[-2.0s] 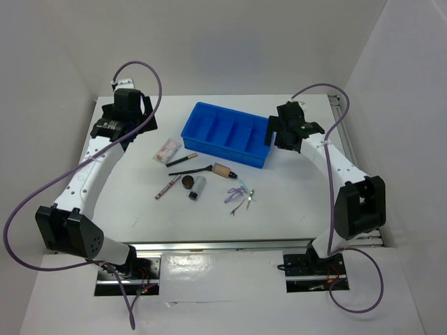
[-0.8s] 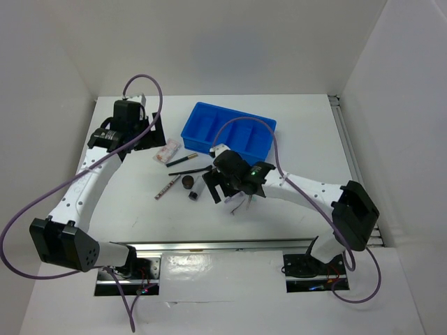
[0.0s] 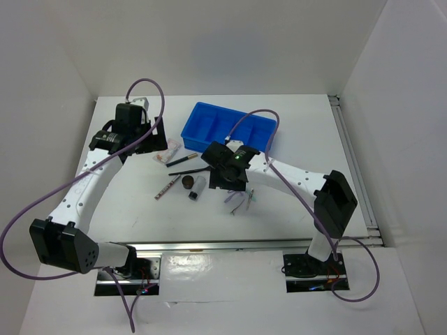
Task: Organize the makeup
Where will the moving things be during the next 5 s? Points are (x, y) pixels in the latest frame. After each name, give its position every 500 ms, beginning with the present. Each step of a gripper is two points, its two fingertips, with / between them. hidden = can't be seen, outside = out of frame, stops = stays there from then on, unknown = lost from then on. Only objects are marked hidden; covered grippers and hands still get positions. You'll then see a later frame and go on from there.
lavender eyelash curler: (235, 194) (235, 194) (235, 194) (233, 194) (224, 190) (233, 161) (253, 140) (257, 140) stops
robot's left gripper: (143, 147)/(166, 144) (143, 148)/(166, 144) (143, 148)/(166, 145) (144, 148)/(167, 145) (146, 146)/(168, 143) (150, 144)/(172, 142) (156, 151)/(178, 150) stops
robot's right gripper: (216, 187)/(234, 189) (228, 188)/(242, 193) (229, 189)/(237, 191) (230, 190)/(232, 191) (226, 189)/(226, 189) (242, 137)/(242, 137) (260, 130)/(260, 130) (254, 128)/(266, 130) (263, 151)/(267, 151) (246, 192)/(256, 193) (246, 192)/(256, 193)

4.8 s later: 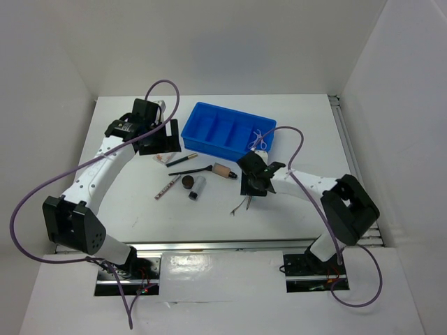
silver hair clip: (250, 199) (250, 197) (248, 193) (247, 189) (247, 194) (245, 195) (245, 193) (244, 187) (251, 180) stops
robot's right gripper: (245, 193)/(254, 193) (248, 192)/(253, 193) (247, 183)/(249, 183) (246, 182)/(248, 182) (246, 188)/(248, 188) (246, 188)/(248, 188) (245, 187)/(248, 187) (247, 183)/(247, 183) (246, 149)/(246, 149) (257, 154)/(266, 154) (252, 169)/(260, 169)

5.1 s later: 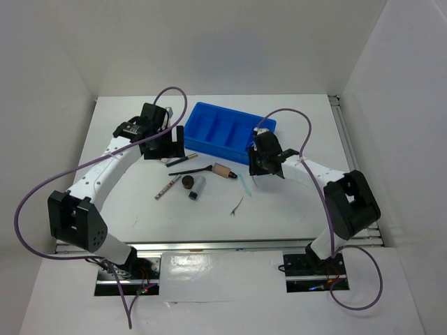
silver hair clip: (253, 179) (253, 179) hidden hidden hidden (263, 142) hidden (263, 142) stops
silver hair clip: (237, 207) (237, 207) (237, 207) (237, 207) (237, 207) (237, 207) (237, 207) (237, 207) (237, 207) (235, 203) (246, 160)
robot's right gripper: (250, 171)/(257, 170) (249, 179)/(254, 178) (253, 181)/(256, 180) (249, 183)/(249, 183) (250, 138)/(250, 138) (251, 135)/(263, 138) (252, 150)/(257, 151) (239, 190)/(249, 188) (232, 203)/(244, 203) (234, 207)/(234, 207) (232, 166)/(232, 166)

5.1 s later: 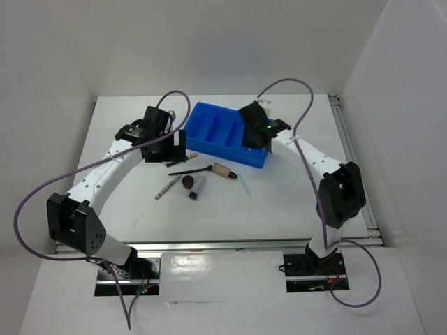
silver hair clip: (251, 144) (263, 137) (263, 139) (263, 141) (263, 141) (263, 141) hidden (263, 141) stops
mint green eyebrow razor: (245, 185) (245, 185) (245, 185) (245, 185) (245, 185) (245, 179) (246, 160) (242, 136) stops
robot's left gripper: (162, 161)/(185, 160) (161, 160)/(184, 160) (160, 160)/(183, 160) (160, 160)/(183, 158) (160, 162)/(183, 159) (161, 161)/(183, 159) (162, 162)/(184, 159) (160, 161)/(183, 160) (161, 159)/(184, 157) (183, 124)/(202, 123) (225, 130)/(235, 131)
robot's right gripper: (249, 143)/(249, 143) (255, 135)/(263, 137) (249, 149)/(258, 148) (237, 189)/(247, 185) (240, 185)/(247, 182) (243, 180)/(243, 180) (246, 146)/(246, 146) (258, 135)/(258, 135) (247, 124)/(250, 124) (241, 118)/(245, 118) (273, 112)/(278, 113)

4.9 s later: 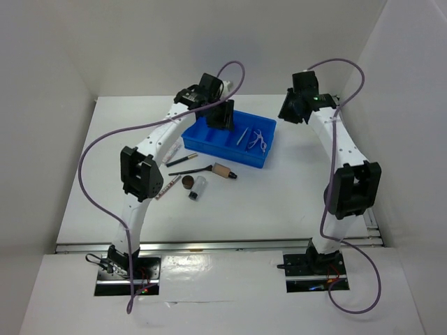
mint green eyebrow razor: (242, 136) (242, 136) (242, 136) (242, 136) (242, 136) (242, 136) (241, 133) (241, 127) (246, 117) (257, 128) (259, 139)
robot's left gripper: (224, 129)/(233, 130) (170, 122)/(190, 118) (163, 150)/(183, 146) (160, 153)/(181, 150) stops
robot's right gripper: (279, 117)/(283, 119) (235, 122)/(239, 123) (232, 130)/(236, 132) (238, 134)/(242, 136) (239, 139)/(245, 141) (240, 138)/(246, 141) (241, 136)/(243, 137) (240, 129)/(242, 129) (246, 115)/(248, 115) (260, 125)/(261, 125) (257, 124)/(266, 126)

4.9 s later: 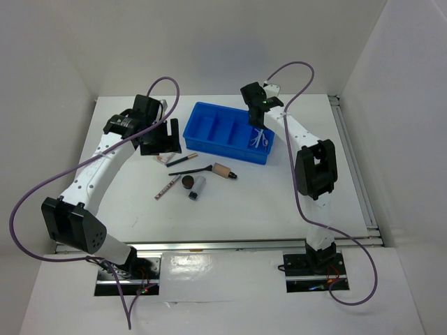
clear packet with pink contents: (167, 151) (167, 151) (167, 151) (167, 151) (167, 151) (167, 151) (164, 144) (185, 117) (201, 119) (203, 123) (203, 125)
robot's left gripper: (159, 153)/(180, 151) (162, 152)/(179, 147) (152, 154)/(172, 149) (150, 154)/(171, 153) (153, 152)/(173, 152) (159, 153)/(176, 153) (166, 148)/(168, 148) (179, 108)/(182, 108) (205, 122)/(207, 122) (201, 119)/(206, 119) (198, 117)/(212, 118)
robot's right gripper: (258, 124)/(265, 126) (262, 117)/(272, 120) (269, 124)/(285, 127) (266, 127)/(281, 130) (256, 130)/(272, 132) (249, 135)/(266, 136) (244, 137)/(260, 138) (244, 138)/(260, 139) (251, 142)/(267, 145) (250, 147)/(266, 150) (249, 148)/(265, 150)

